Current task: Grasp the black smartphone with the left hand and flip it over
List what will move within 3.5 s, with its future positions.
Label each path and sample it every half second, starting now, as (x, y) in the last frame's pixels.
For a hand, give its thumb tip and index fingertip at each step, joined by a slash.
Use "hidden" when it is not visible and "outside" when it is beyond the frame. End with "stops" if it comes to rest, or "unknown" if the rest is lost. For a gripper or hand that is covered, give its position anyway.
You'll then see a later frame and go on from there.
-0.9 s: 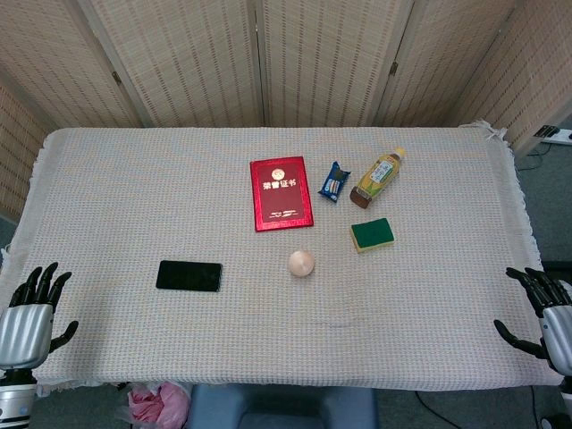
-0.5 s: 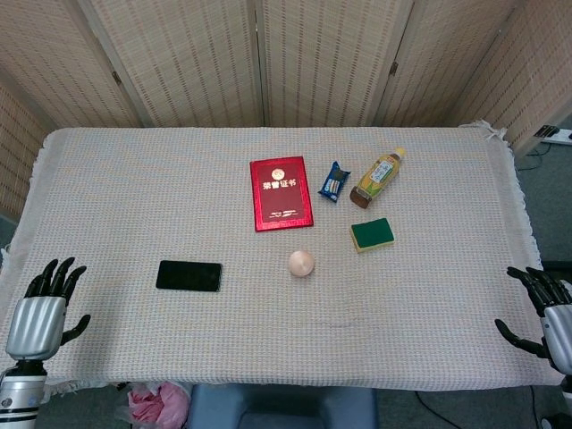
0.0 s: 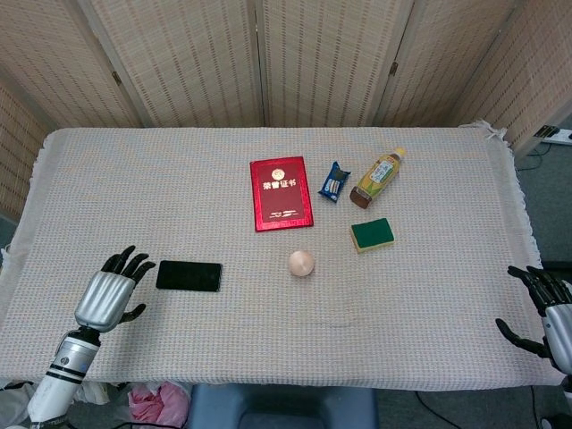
black smartphone with blue back: (189, 276) (189, 276) (189, 276) (189, 276) (189, 277) (191, 278) (195, 276) (198, 266)
left robot hand: (144, 306)/(154, 265) (181, 305)/(193, 265) (187, 301)/(197, 262) (189, 297)/(197, 260) (188, 294)/(196, 259) (189, 290)/(198, 259) (193, 280)/(199, 261) (190, 267)/(198, 249)
right robot hand: (498, 320)/(509, 269) (499, 319)/(509, 269) (502, 320)/(513, 270) (505, 320)/(517, 270) (508, 321)/(521, 272) (512, 323)/(525, 275) (517, 324)/(532, 277) (521, 326)/(535, 280)

